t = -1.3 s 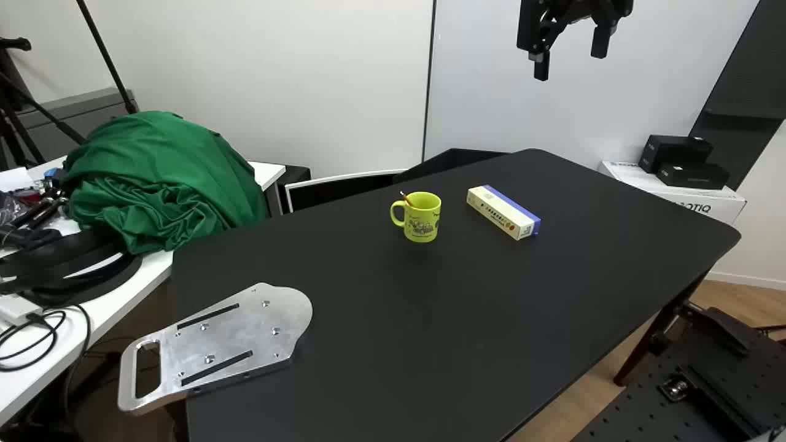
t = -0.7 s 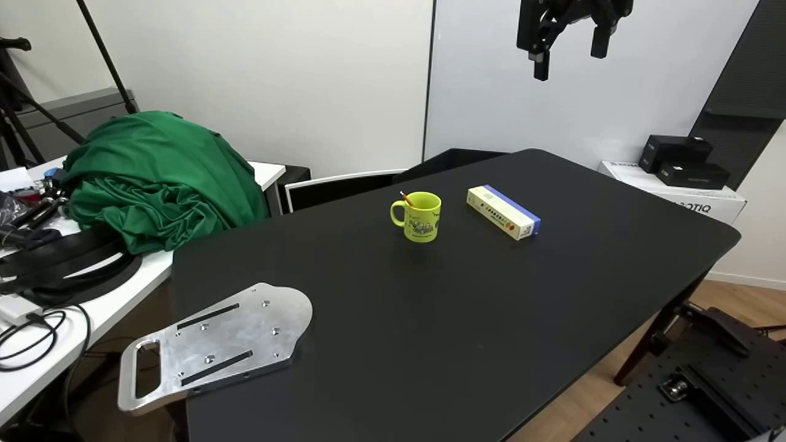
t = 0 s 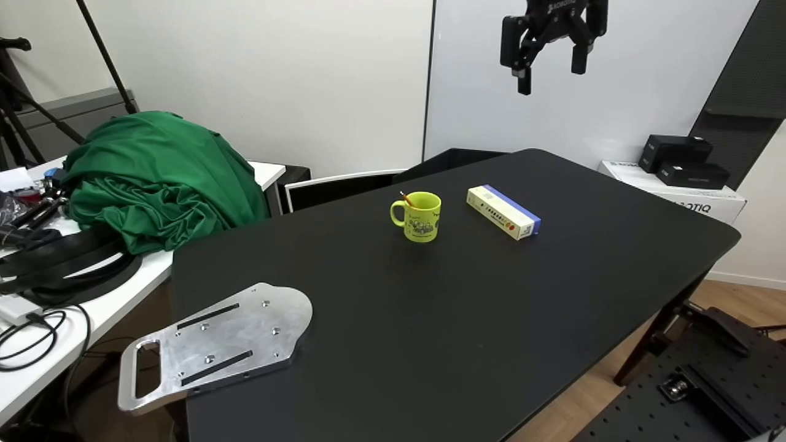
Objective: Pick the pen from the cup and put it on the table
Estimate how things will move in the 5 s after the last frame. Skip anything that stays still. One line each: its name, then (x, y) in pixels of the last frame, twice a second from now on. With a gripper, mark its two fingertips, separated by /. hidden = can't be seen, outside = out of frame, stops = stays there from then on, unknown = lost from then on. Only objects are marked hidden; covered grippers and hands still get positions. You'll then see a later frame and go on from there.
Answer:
gripper: (573, 73)/(524, 92) (526, 117)/(485, 131) (494, 157)/(452, 169) (442, 176)/(399, 182) (416, 184)/(381, 183) (419, 201)/(390, 200) (407, 201)/(385, 201) (415, 202)/(391, 203) (417, 215)/(398, 215) (406, 212)/(403, 212) (405, 202)/(403, 202)

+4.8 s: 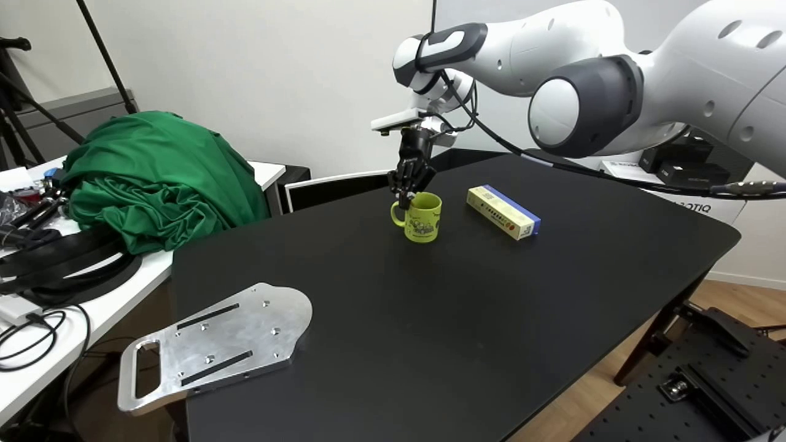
orange pen: (416, 210) (426, 183) (451, 153) (500, 143) (540, 126) (572, 128) (578, 150) (558, 175) (544, 186) (535, 191) (532, 195)
gripper: (404, 210)/(402, 210) (408, 175)/(405, 175) (439, 149)/(436, 149) (501, 145)/(498, 146) (539, 132)/(536, 133) (571, 131)/(569, 131) (575, 161)/(572, 161) (544, 187)/(543, 186) (533, 195)/(531, 195) (523, 200)/(521, 200) (523, 198)/(514, 196)

